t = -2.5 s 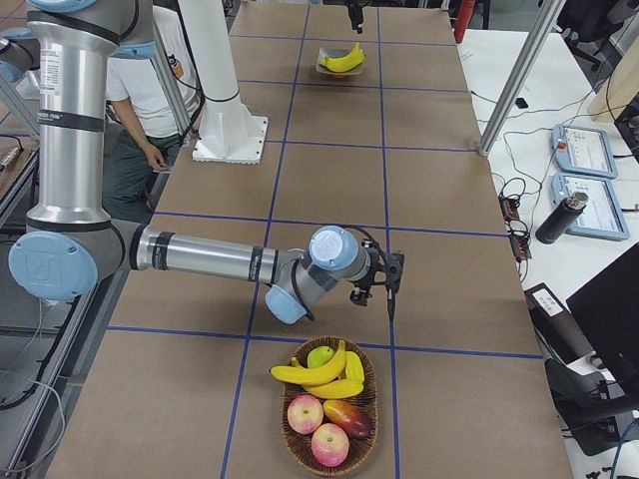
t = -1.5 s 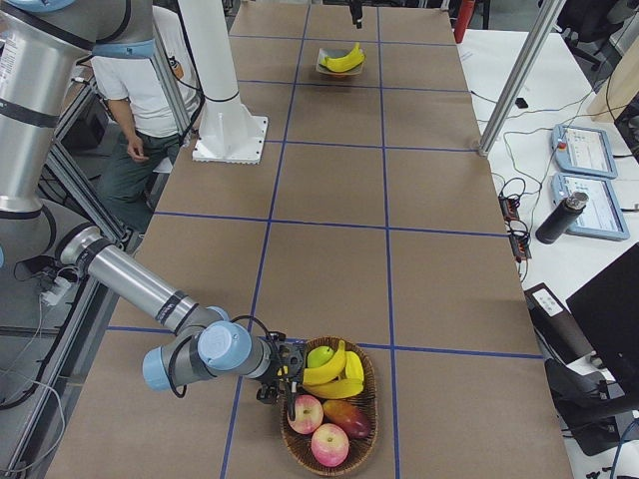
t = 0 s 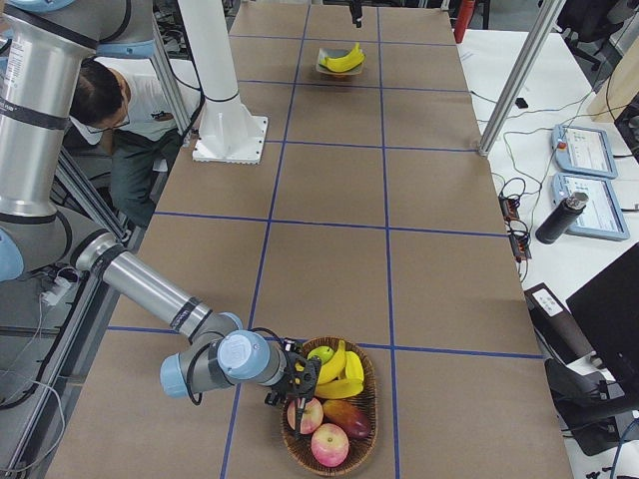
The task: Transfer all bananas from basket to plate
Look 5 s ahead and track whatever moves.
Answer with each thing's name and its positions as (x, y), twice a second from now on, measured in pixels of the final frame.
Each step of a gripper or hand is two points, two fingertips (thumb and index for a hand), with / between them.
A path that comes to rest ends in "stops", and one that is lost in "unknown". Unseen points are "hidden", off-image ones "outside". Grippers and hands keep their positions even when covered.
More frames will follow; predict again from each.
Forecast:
yellow banana: (313, 370) (313, 370) (318, 365) (322, 359) (327, 354) (339, 341) (361, 299) (390, 233) (396, 181) (386, 139) (376, 116)
bystander's hand: outside (111, 175)/(108, 182) (126, 170)/(123, 177) (142, 165)/(141, 172) (159, 160)/(158, 167) (161, 160)/(160, 167) outside outside outside (161, 160)/(160, 167) (161, 160)/(160, 167)
robot's left gripper: (355, 23)/(359, 27) (355, 23)/(358, 27) (354, 23)/(358, 26) (354, 20)/(357, 23) (354, 20)/(358, 22) (355, 20)/(359, 23) (365, 22)/(371, 22) (377, 38)/(385, 36) (378, 62)/(387, 60) (377, 78)/(386, 76) (377, 92)/(386, 90)
robot's right gripper: (300, 359)/(290, 394) (304, 360)/(293, 393) (303, 365)/(294, 391) (304, 367)/(299, 382) (311, 350)/(307, 365) (317, 343)/(313, 359) (350, 309)/(348, 325) (384, 235)/(382, 249) (390, 164)/(387, 176) (379, 129)/(375, 141) (369, 116)/(364, 126)

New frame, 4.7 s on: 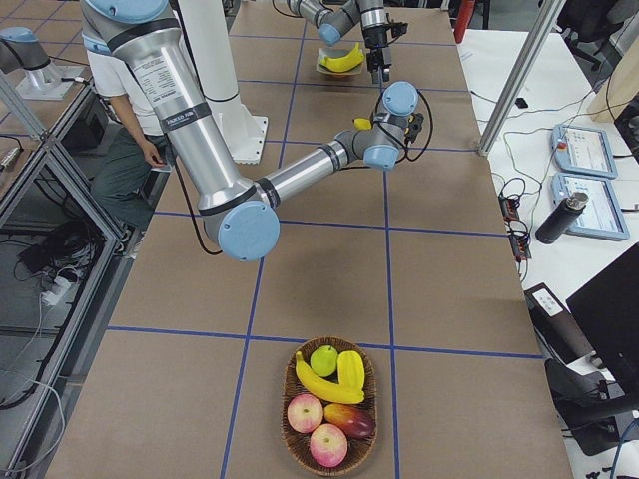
yellow banana: (383, 126) (373, 112) (367, 103) (366, 99) (368, 96) (372, 97) (371, 96) (366, 88) (356, 73) (347, 59) (342, 53)
robot's left gripper: (377, 84)/(386, 82) (378, 94)/(387, 92) (382, 101)/(392, 98) (383, 104)/(394, 101) (384, 107)/(394, 105) (385, 109)/(391, 108) (385, 109)/(391, 108) (383, 107)/(389, 106) (368, 84)/(373, 83) (360, 66)/(364, 68) (354, 60)/(357, 64)
robot's right gripper: (376, 124)/(371, 135) (367, 113)/(362, 123) (361, 105)/(355, 115) (361, 99)/(355, 109) (362, 93)/(356, 103) (363, 91)/(358, 101) (363, 86)/(355, 101) (364, 88)/(352, 113) (381, 111)/(369, 138) (385, 153)/(377, 182) (390, 169)/(382, 198)

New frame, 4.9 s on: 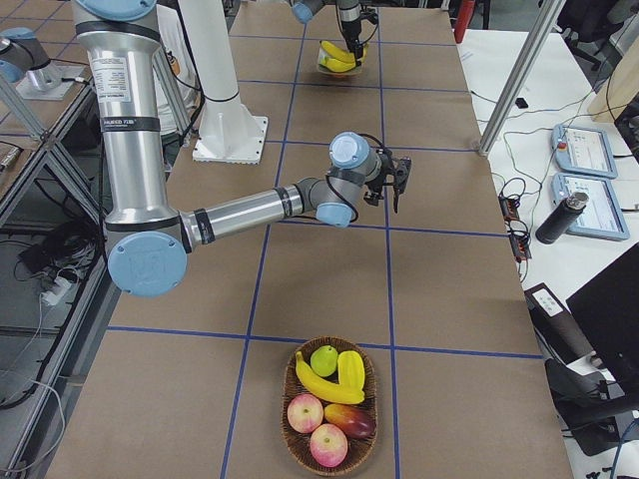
robot's left gripper: (355, 61)/(358, 65) (351, 59)/(353, 63) (352, 60)/(354, 65) (354, 58)/(357, 64) (355, 61)/(358, 66) (355, 61)/(358, 67) (355, 60)/(360, 69) (351, 51)/(358, 61) (349, 35)/(355, 43) (351, 31)/(356, 38) (352, 31)/(357, 38)
robot's right gripper: (389, 168)/(381, 196) (392, 173)/(384, 201) (393, 174)/(385, 203) (392, 173)/(384, 201) (391, 174)/(383, 202) (390, 173)/(383, 201) (390, 172)/(382, 200) (389, 171)/(381, 200) (383, 198)/(376, 227) (385, 256)/(381, 287) (352, 300)/(341, 333)

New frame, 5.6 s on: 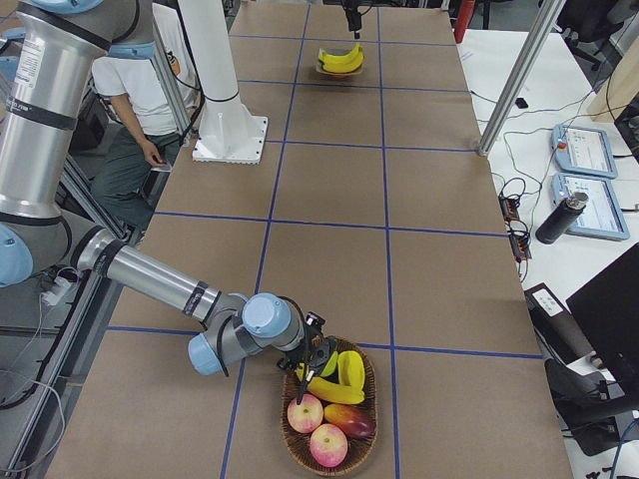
yellow banana: (326, 387) (326, 387) (326, 388) (326, 388) (326, 383) (327, 378) (327, 378) (333, 368) (347, 347) (361, 327) (384, 282)
robot's left gripper: (352, 31)/(357, 38) (352, 30)/(357, 37) (351, 29)/(357, 36) (351, 29)/(357, 36) (353, 29)/(359, 35) (353, 29)/(360, 35) (354, 29)/(361, 35) (354, 30)/(361, 35) (354, 31)/(362, 34) (363, 34)/(373, 36) (374, 43)/(384, 41)
robot's right gripper: (319, 334)/(301, 364) (315, 348)/(296, 377) (314, 351)/(297, 377) (313, 351)/(298, 374) (309, 355)/(300, 370) (307, 354)/(301, 365) (306, 349)/(300, 361) (309, 354)/(304, 366) (318, 346)/(313, 358) (330, 321)/(326, 333) (350, 272)/(349, 284)

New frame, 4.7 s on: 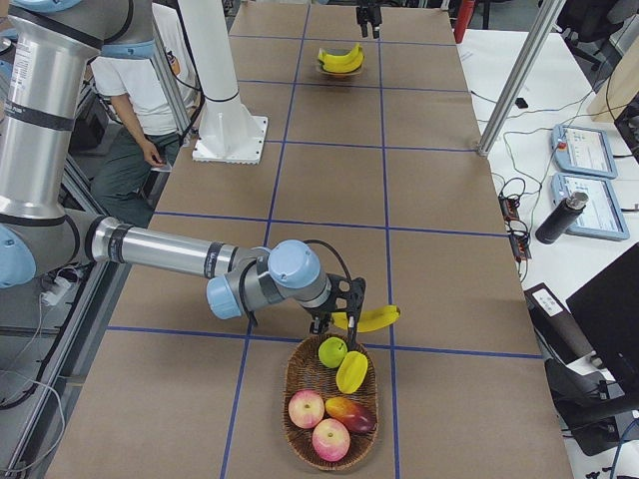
yellow banana: (365, 320) (392, 265) (390, 217) (386, 169) (380, 134) (372, 115) (364, 95) (361, 90) (359, 86) (358, 80) (357, 78)
robot's left gripper: (366, 36)/(376, 37) (377, 47)/(387, 44) (387, 53)/(397, 49) (390, 67)/(399, 62) (390, 79)/(397, 71) (382, 84)/(386, 75) (374, 88)/(376, 76) (371, 88)/(373, 73) (368, 89)/(370, 75) (363, 92)/(365, 78) (360, 94)/(362, 82)
robot's right gripper: (334, 309)/(331, 321) (358, 256)/(357, 267) (370, 209)/(371, 219) (365, 162)/(367, 171) (347, 126)/(349, 135) (336, 98)/(336, 109) (333, 87)/(333, 97) (331, 84)/(332, 94) (327, 80)/(328, 90) (329, 76)/(329, 86) (329, 74)/(329, 84)

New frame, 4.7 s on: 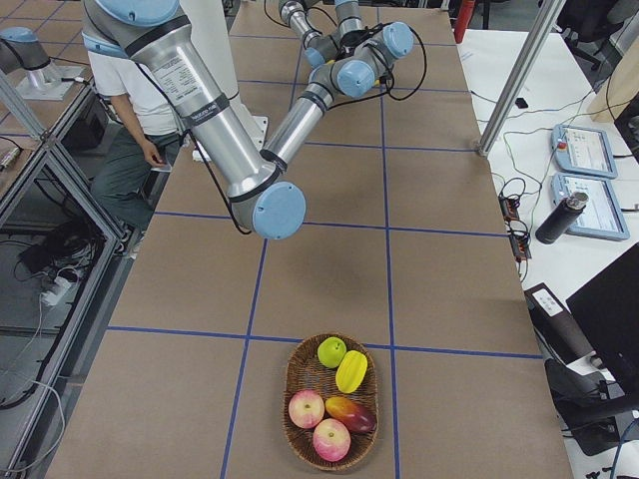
yellow banana: (357, 79) (357, 78) (357, 76) (355, 70) (352, 60) (348, 48) (344, 32) (343, 35) (342, 38) stops
robot's left gripper: (361, 93)/(363, 79) (360, 94)/(362, 84) (360, 93)/(361, 86) (360, 92)/(361, 86) (357, 81)/(358, 75) (354, 55)/(356, 50) (346, 41)/(347, 39) (342, 40)/(344, 39) (341, 43)/(344, 43) (343, 47)/(345, 47) (344, 48)/(346, 49)
robot's right gripper: (329, 75)/(330, 85) (329, 73)/(329, 83) (329, 73)/(329, 84) (337, 67)/(340, 96) (354, 91)/(357, 120) (370, 126)/(372, 153) (380, 143)/(380, 168) stops

